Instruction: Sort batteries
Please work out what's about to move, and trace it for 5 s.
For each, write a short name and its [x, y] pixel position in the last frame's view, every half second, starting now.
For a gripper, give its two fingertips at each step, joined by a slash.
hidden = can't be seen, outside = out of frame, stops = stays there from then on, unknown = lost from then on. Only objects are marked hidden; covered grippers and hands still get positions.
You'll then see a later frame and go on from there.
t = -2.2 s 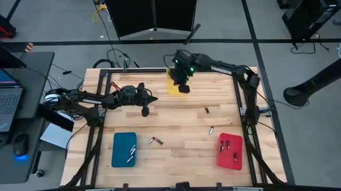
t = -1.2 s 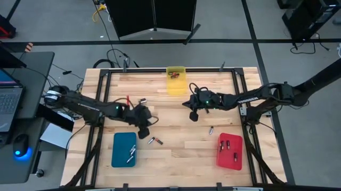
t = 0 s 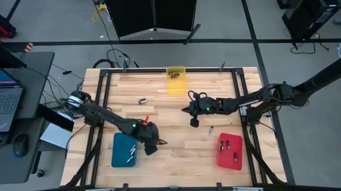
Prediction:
robot's left gripper: [150, 137]/[153, 143] [151, 136]/[154, 141] [150, 137]/[150, 138] [148, 128]/[149, 130] [127, 139]/[128, 141] [127, 143]/[127, 144] [129, 143]/[129, 145] [127, 144]/[129, 148] [129, 142]/[131, 146] [141, 126]/[141, 126] [162, 97]/[162, 98]
robot's right gripper: [182, 110]/[182, 110] [182, 113]/[182, 113] [182, 112]/[182, 112] [181, 112]/[181, 112] [181, 112]/[181, 112] [181, 112]/[181, 112] [181, 112]/[181, 112] [181, 112]/[181, 112] [181, 112]/[181, 112] [181, 112]/[181, 112] [191, 109]/[191, 109]

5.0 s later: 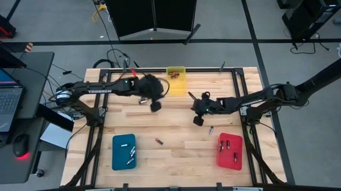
robot's left gripper: [162, 97]/[162, 98] [171, 92]/[171, 92] [170, 93]/[170, 93] [170, 93]/[170, 93] [168, 95]/[168, 95] [168, 94]/[168, 95] [168, 94]/[168, 94] [168, 94]/[168, 94] [167, 98]/[167, 99] [148, 106]/[148, 106] [142, 102]/[143, 104]
robot's right gripper: [191, 109]/[191, 109] [207, 112]/[210, 110] [206, 110]/[209, 108] [208, 110]/[210, 108] [221, 141]/[222, 140] [234, 144]/[236, 144] [232, 144]/[234, 143] [231, 144]/[235, 143] [233, 138]/[236, 137] [210, 121]/[210, 121] [201, 117]/[201, 117]

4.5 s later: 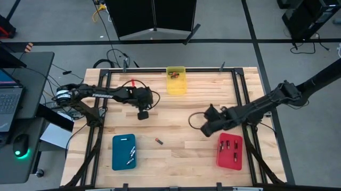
robot's left gripper: [148, 106]/[148, 106] [142, 102]/[143, 104] [143, 102]/[143, 106] [144, 106]/[144, 107] [142, 120]/[142, 121] [125, 146]/[124, 148] [125, 147]/[125, 148] [125, 145]/[125, 148] [130, 147]/[129, 150] [140, 147]/[140, 147] [145, 141]/[145, 141]
robot's right gripper: [210, 121]/[210, 121] [201, 117]/[201, 117] [201, 116]/[201, 116] [200, 116]/[200, 115] [195, 114]/[195, 113] [191, 110]/[191, 109] [190, 109]/[190, 108] [189, 110]/[190, 110] [184, 118]/[184, 117] [167, 136]/[167, 135] [157, 145]/[159, 140]

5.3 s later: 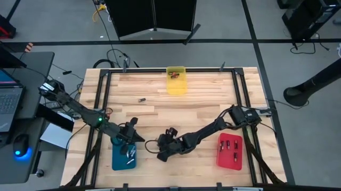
robot's left gripper: [145, 141]/[145, 141] [148, 135]/[148, 136] [152, 125]/[152, 126] [155, 115]/[155, 115] [155, 106]/[155, 106] [155, 105]/[155, 105] [155, 105]/[155, 105] [155, 105]/[155, 106] [155, 106]/[155, 106] [155, 106]/[155, 106] [152, 105]/[152, 105]
robot's right gripper: [158, 145]/[160, 139] [162, 140]/[163, 138] [172, 110]/[173, 108] [176, 84]/[176, 82] [179, 83]/[179, 81] [177, 81]/[177, 79] [178, 83]/[177, 81] [177, 83]/[177, 81] [176, 84]/[176, 81] [177, 82]/[177, 78] [177, 90]/[177, 90]

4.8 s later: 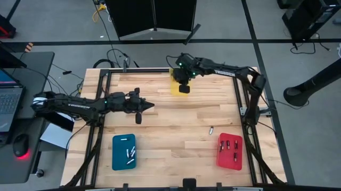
black battery: [142, 100] [142, 100] [142, 100] [142, 100] [149, 101] [160, 103] [172, 105] [180, 107] [183, 108] [185, 109] hidden
robot's left gripper: [155, 105]/[155, 105] [145, 109]/[145, 109] [140, 101]/[141, 102] [140, 100]/[142, 103] [142, 104]/[142, 105] [158, 105]/[158, 106] [168, 105]/[168, 106] [182, 108]/[181, 109] [182, 108]/[182, 109] [183, 109]/[181, 112] [182, 109]/[181, 113]
robot's right gripper: [177, 83]/[177, 81] [179, 100]/[179, 100] [181, 113]/[182, 112] [182, 119]/[182, 118] [185, 120]/[185, 119] [180, 116]/[180, 115] [180, 109]/[181, 105] [181, 108]/[182, 103] [182, 106]/[182, 104] [186, 104]/[186, 102] [200, 127]/[201, 126]

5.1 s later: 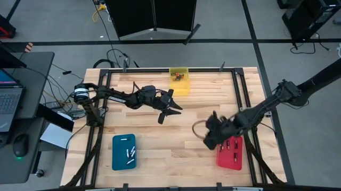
silver battery: hidden hidden hidden [211, 130] [211, 130] hidden [211, 130] [211, 130] [207, 128] [198, 123] [170, 111]
robot's left gripper: [182, 109]/[181, 113] [181, 107]/[179, 111] [179, 107]/[178, 112] [171, 104]/[171, 107] [157, 108]/[157, 109] [154, 108]/[154, 109] [153, 109]/[153, 110] [153, 109]/[153, 110] [153, 109]/[153, 110] [153, 111]/[153, 111] [159, 115]/[159, 116]
robot's right gripper: [206, 134]/[207, 133] [224, 150]/[225, 149] [225, 152]/[227, 151] [225, 153]/[228, 151] [225, 147]/[230, 144] [208, 130]/[214, 129] [209, 128]/[214, 128] [209, 127]/[213, 127] [208, 126]/[209, 126] [189, 118]/[190, 117] [169, 108]/[170, 107]

